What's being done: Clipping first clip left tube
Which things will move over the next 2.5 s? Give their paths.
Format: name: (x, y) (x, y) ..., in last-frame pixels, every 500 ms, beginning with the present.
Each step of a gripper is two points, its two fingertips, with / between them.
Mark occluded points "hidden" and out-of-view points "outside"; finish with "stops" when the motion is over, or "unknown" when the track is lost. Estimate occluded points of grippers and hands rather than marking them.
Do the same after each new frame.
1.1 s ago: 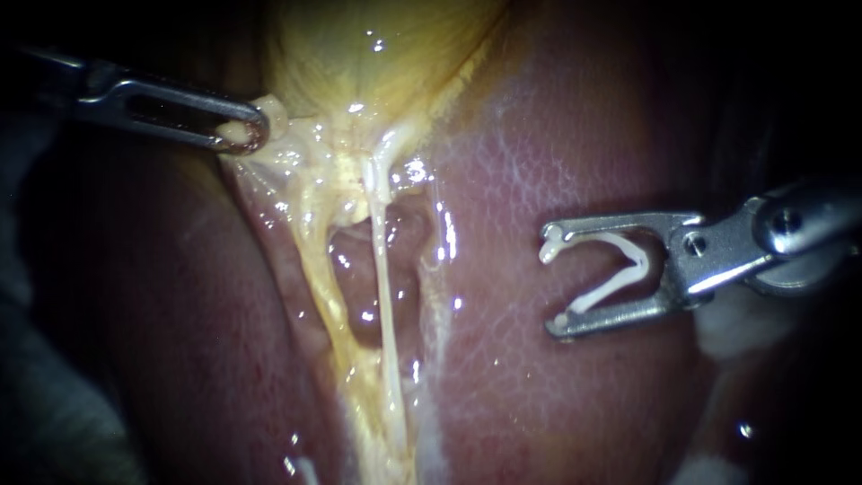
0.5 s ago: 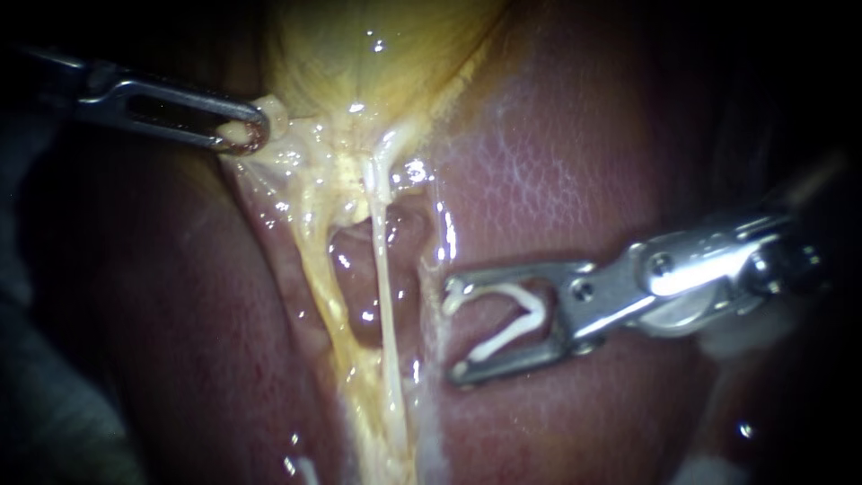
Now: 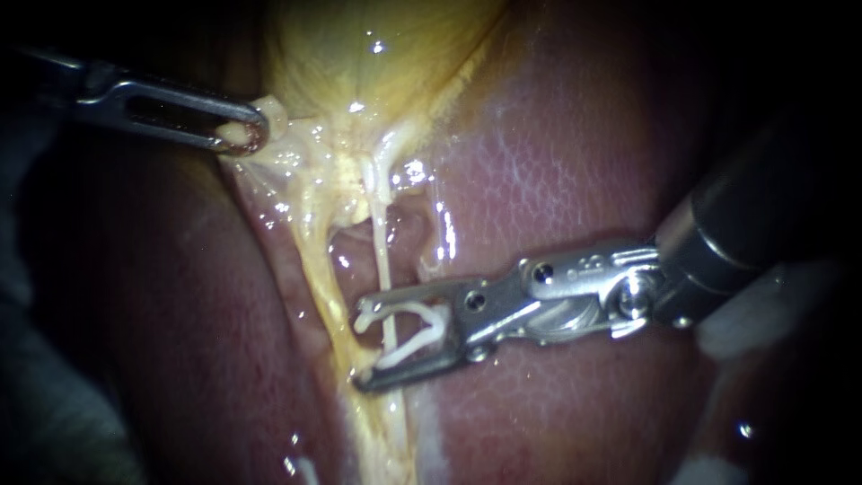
white surgical clip: (401, 337) (377, 348) (353, 360) (329, 372) stops
yellowish tissue tube: (327, 296) (326, 302) (325, 308) (323, 314) stops
right gripper: (358, 306)/(356, 384) (334, 318)/(332, 396) (310, 331)/(309, 407) (285, 344)/(285, 419) (286, 355)/(286, 400) (287, 364)/(287, 385)

